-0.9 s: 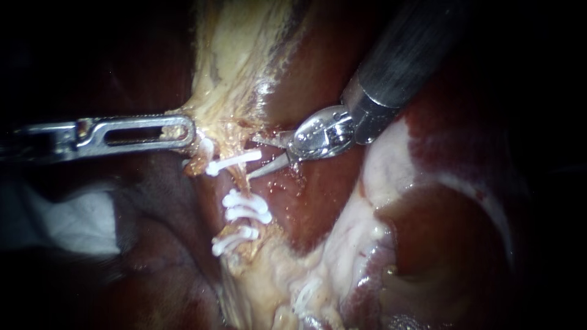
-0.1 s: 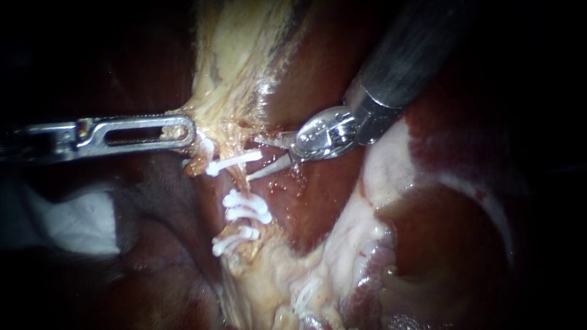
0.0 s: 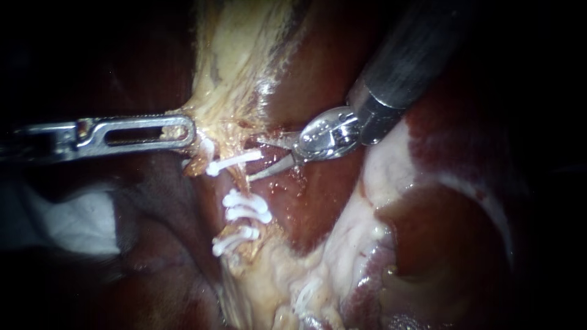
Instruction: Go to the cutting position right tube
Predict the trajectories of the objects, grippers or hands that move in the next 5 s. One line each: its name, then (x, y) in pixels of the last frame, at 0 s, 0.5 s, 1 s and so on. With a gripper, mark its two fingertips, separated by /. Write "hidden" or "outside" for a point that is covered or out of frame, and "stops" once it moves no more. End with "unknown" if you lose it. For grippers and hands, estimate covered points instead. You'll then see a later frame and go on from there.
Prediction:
right gripper: (256, 139)/(249, 179) (267, 142)/(271, 186) (269, 146)/(271, 192) (251, 156)/(256, 201) (238, 164)/(238, 208) (232, 172)/(229, 215) (227, 178)/(224, 219) (212, 183)/(214, 223) (200, 181)/(202, 220) (194, 178)/(195, 217) (194, 178)/(195, 216)

